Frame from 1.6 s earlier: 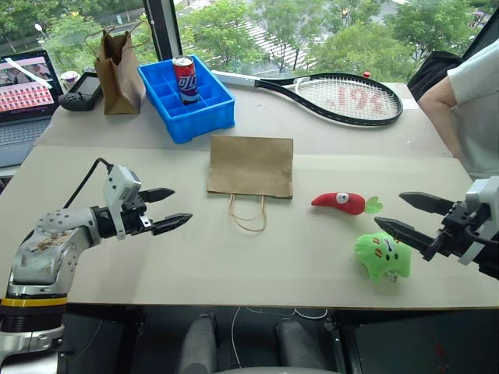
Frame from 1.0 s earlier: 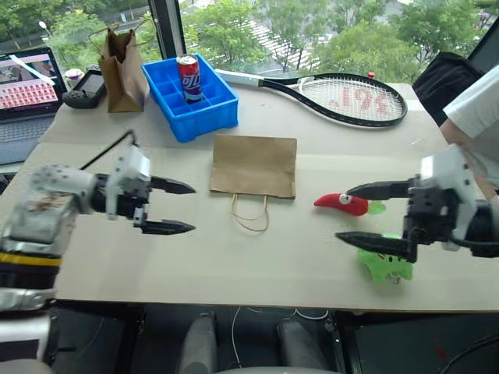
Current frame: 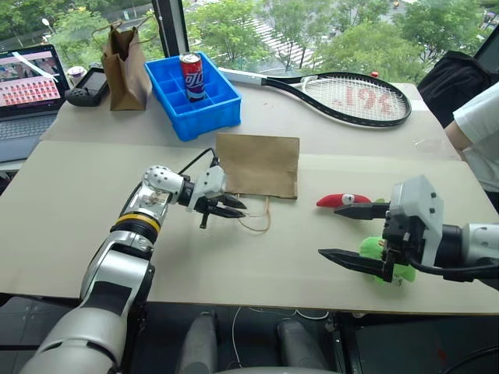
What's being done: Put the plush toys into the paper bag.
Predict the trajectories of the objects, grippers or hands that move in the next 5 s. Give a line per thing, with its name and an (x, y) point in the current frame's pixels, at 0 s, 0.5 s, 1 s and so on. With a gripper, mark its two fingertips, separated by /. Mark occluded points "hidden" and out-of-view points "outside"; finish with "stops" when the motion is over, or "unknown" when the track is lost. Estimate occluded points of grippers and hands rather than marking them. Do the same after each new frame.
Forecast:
brown paper bag: (253, 168) (262, 179) (271, 190) (268, 196) (262, 190) (261, 189) (297, 198) (310, 193) (292, 177) (285, 174) (292, 188)
red chili plush toy: (349, 203) (349, 203) (349, 203) (349, 203) (349, 203) (349, 203) hidden hidden hidden (364, 209) (361, 209)
left gripper: (247, 208)/(246, 215) (260, 200)/(259, 206) (273, 193)/(272, 196) (281, 173)/(280, 177) (295, 110)/(294, 115) (295, 108)/(294, 112) (300, 130)/(299, 134) (300, 130)/(299, 133) (291, 115)/(290, 118) (290, 130)/(290, 133) (302, 154)/(302, 157)
right gripper: (334, 211)/(318, 251) (304, 215)/(294, 238) (274, 219)/(271, 226) (272, 212)/(270, 216) (271, 212)/(268, 216) (278, 212)/(275, 216) (349, 190)/(331, 206) (370, 178)/(344, 203) (333, 184)/(307, 208) (319, 197)/(293, 218) (345, 199)/(315, 206)

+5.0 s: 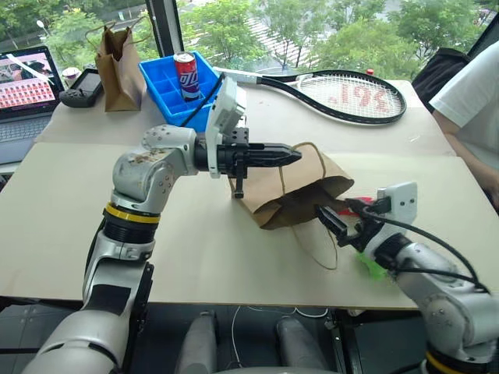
brown paper bag: (292, 188) (288, 184) (284, 181) (284, 181) (283, 184) (268, 206) (269, 205) (266, 205) (270, 204) (266, 204) (260, 203)
green plush toy: (384, 256) (384, 256) (386, 250) (374, 220) (296, 201) (279, 210) (281, 210) (278, 208) (281, 207) (278, 207) (270, 206)
red chili plush toy: (361, 209) (361, 209) (361, 209) (361, 209) (361, 209) (361, 209) (361, 209) (361, 209) (376, 203) (327, 192) (289, 203)
left gripper: (302, 154)/(302, 157) (303, 147)/(303, 150) (304, 141)/(304, 144) (308, 142)/(307, 145) (318, 144)/(318, 147) (324, 141)/(324, 144) (319, 143)/(318, 146) stops
right gripper: (345, 199)/(315, 206) (377, 226)/(350, 231) (402, 240)/(382, 244) (384, 209)/(380, 213) (304, 191)/(301, 195) (282, 198)/(279, 203) (294, 196)/(289, 203) (383, 192)/(358, 199) (377, 199)/(371, 203) (328, 187)/(324, 191) (289, 194)/(282, 202)

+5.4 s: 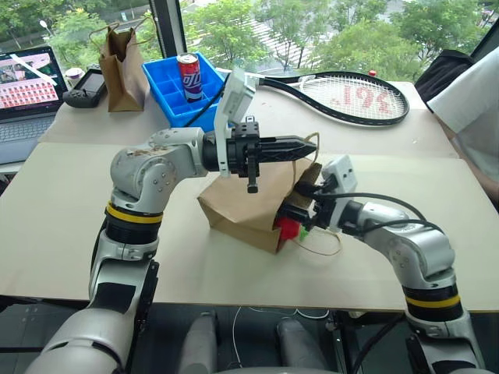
brown paper bag: (260, 203) (261, 203) (258, 200) (255, 195) (256, 179) (281, 196) (285, 209) (285, 208) (286, 208) (286, 204) (285, 204)
red chili plush toy: (283, 226) (285, 223) (284, 217) (284, 208) (281, 182) (275, 175) (281, 191) (281, 194) (282, 197) (281, 194) (281, 192)
left gripper: (317, 146)/(317, 149) (316, 144)/(315, 147) (313, 142)/(312, 145) (306, 139)/(305, 142) (288, 124)/(287, 127) (257, 108)/(257, 111) (270, 121)/(273, 129) (259, 151)/(265, 170) (248, 182)/(258, 212) (264, 194)/(278, 227) (264, 203)/(272, 216)
right gripper: (296, 185)/(278, 207) (346, 198)/(324, 216) (352, 211)/(335, 224) (337, 195)/(328, 203) (328, 162)/(326, 166) (303, 115)/(302, 119) (308, 156)/(306, 160) (309, 185)/(307, 188) (309, 213)/(308, 216) (281, 213)/(280, 217) (275, 213)/(274, 215)

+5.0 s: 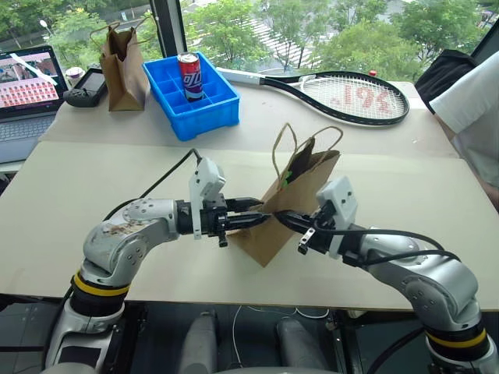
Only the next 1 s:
brown paper bag: (285, 204) (291, 210) (286, 217)
red chili plush toy: (281, 192) (285, 196) (276, 203)
left gripper: (264, 203)/(272, 216) (251, 196)/(253, 199) (245, 189)/(242, 209)
right gripper: (275, 213)/(274, 215) (349, 239)/(348, 242) (372, 242)/(370, 245)

